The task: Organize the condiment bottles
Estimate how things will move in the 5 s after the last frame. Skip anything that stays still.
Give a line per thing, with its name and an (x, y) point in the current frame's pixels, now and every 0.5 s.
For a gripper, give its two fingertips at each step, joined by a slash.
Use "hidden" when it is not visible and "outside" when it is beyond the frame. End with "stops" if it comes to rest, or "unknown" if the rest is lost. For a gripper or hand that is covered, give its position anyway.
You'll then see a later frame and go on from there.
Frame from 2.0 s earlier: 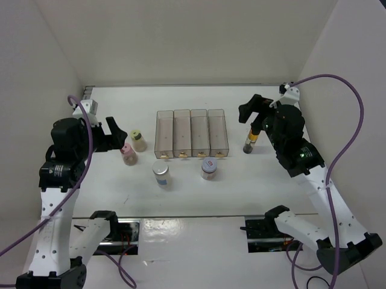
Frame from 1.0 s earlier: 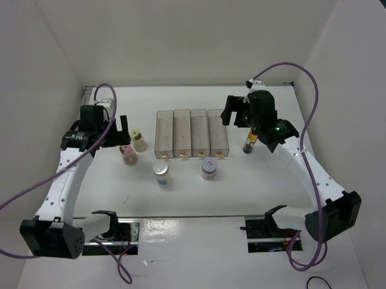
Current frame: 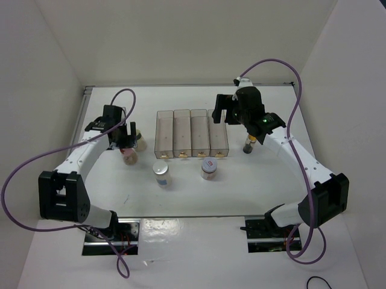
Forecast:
pink-capped spice bottle: (128, 155) (128, 155) (130, 152) (140, 125) (154, 117) (161, 116) (162, 119) (165, 126) stops
robot's left gripper: (114, 148)/(134, 146) (117, 149)/(132, 148) (120, 151)/(131, 150) (123, 113)/(135, 113) (146, 111)/(157, 112) (153, 108)/(163, 109) (156, 112)/(166, 114) (159, 118)/(169, 120) (156, 118)/(173, 121) (132, 107)/(154, 107) (122, 136)/(142, 134)
robot's right gripper: (213, 115)/(234, 114) (213, 113)/(234, 113) (214, 113)/(234, 113) (214, 108)/(235, 108) (217, 103)/(238, 105) (223, 102)/(244, 104) (226, 104)/(246, 107) (230, 105)/(249, 108) (231, 105)/(250, 108) (232, 107)/(252, 110) (233, 110)/(253, 114)

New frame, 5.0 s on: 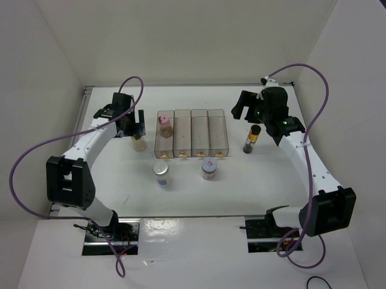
yellow-capped spice bottle: (138, 141) (138, 141) (138, 139) (139, 133) (151, 128) (159, 134) (160, 138) (164, 140) stops
robot's left gripper: (122, 136)/(142, 134) (128, 138)/(144, 136) (131, 137)/(142, 136) (128, 124)/(140, 123) (148, 126)/(159, 127) (154, 131)/(164, 132) (154, 132)/(165, 133) (159, 135)/(169, 136) (154, 134)/(173, 136) (143, 135)/(164, 139) (143, 159)/(163, 164)
robot's right gripper: (233, 110)/(253, 114) (232, 111)/(252, 114) (232, 112)/(251, 115) (230, 112)/(249, 116) (225, 112)/(244, 115) (225, 113)/(243, 115) (225, 113)/(243, 115) (225, 113)/(244, 115) (225, 113)/(244, 115) (219, 116)/(239, 116) (219, 126)/(239, 127)

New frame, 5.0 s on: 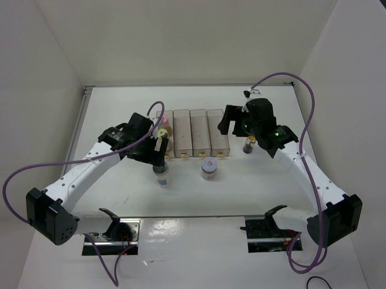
silver-lidded jar with blue label: (162, 174) (162, 174) (162, 174) (162, 174) (167, 162) (181, 138) (182, 123) (182, 121) (182, 124) stops
robot's left gripper: (144, 159)/(164, 164) (154, 162)/(172, 169) (151, 163)/(169, 170) (156, 167)/(169, 173) (160, 156)/(174, 162) (177, 122)/(191, 129) (174, 111)/(187, 116) (176, 113)/(189, 118) (175, 116)/(188, 121) (175, 117)/(187, 122) (173, 116)/(190, 122)
robot's right gripper: (219, 126)/(239, 127) (219, 127)/(239, 128) (220, 127)/(240, 128) (220, 127)/(240, 128) (221, 126)/(241, 128) (230, 121)/(250, 124) (231, 119)/(252, 122) (226, 120)/(246, 122) (209, 136)/(229, 134) (202, 151)/(222, 148) (200, 156)/(220, 153)

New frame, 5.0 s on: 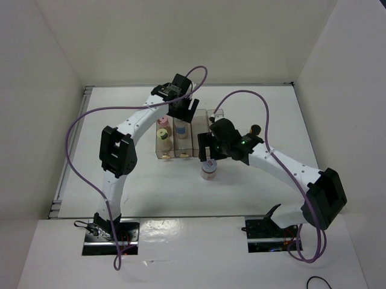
short jar with red-marked white lid: (209, 169) (209, 169) (209, 169) (209, 168) (203, 155) (202, 142) (206, 130) (204, 129) (202, 131) (202, 137) (202, 139)
robot's left gripper: (174, 116)/(190, 122) (172, 106)/(191, 112) (162, 91)/(184, 97) (148, 107)/(169, 112) (126, 122)/(148, 122) (117, 133)/(137, 130) (115, 134)/(135, 130) (115, 134)/(134, 130) (115, 134)/(135, 131) (117, 134)/(136, 131) (120, 136)/(139, 132)
robot's right gripper: (200, 156)/(220, 153) (200, 161)/(220, 157) (202, 165)/(220, 162) (203, 165)/(218, 163) (199, 160)/(214, 157) (197, 132)/(212, 129) (201, 124)/(216, 121) (197, 125)/(212, 122) (195, 126)/(209, 124) (195, 132)/(208, 129) (194, 134)/(208, 132)

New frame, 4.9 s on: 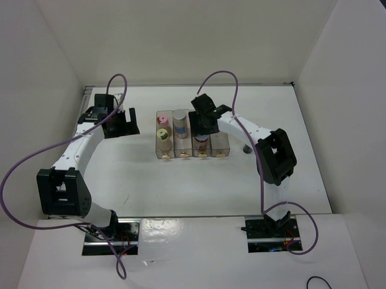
slim black and gold bottle: (252, 139) (252, 139) (252, 139) (252, 139) (252, 139) (252, 139) (252, 135) (249, 112) (230, 115) (222, 119) (221, 123)
robot's left gripper: (119, 135)/(139, 132) (121, 135)/(140, 132) (125, 138)/(143, 134) (127, 137)/(145, 133) (127, 135)/(145, 131) (127, 135)/(145, 131) (127, 135)/(145, 131) (128, 137)/(145, 133) (130, 134)/(147, 130) (138, 134)/(155, 131) (139, 131)/(156, 128)
robot's right gripper: (194, 135)/(208, 132) (192, 134)/(211, 131) (207, 101)/(229, 102) (242, 116)/(264, 121) (245, 126)/(267, 130) (246, 130)/(263, 133) (249, 131)/(259, 133) (249, 102)/(260, 104) (224, 108)/(235, 109) (219, 111)/(229, 111) (218, 116)/(228, 116)

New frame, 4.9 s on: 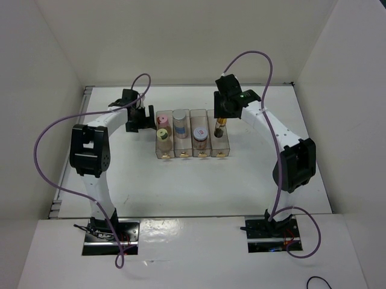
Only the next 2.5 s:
robot's left gripper: (139, 131)/(156, 128) (140, 129)/(157, 127) (140, 130)/(157, 127) (128, 125)/(146, 122) (124, 123)/(142, 119) (120, 121)/(139, 117)
robot's right gripper: (217, 115)/(228, 115) (218, 118)/(228, 118) (217, 118)/(228, 118) (217, 121)/(227, 121) (212, 124)/(230, 124) (213, 107)/(235, 108)

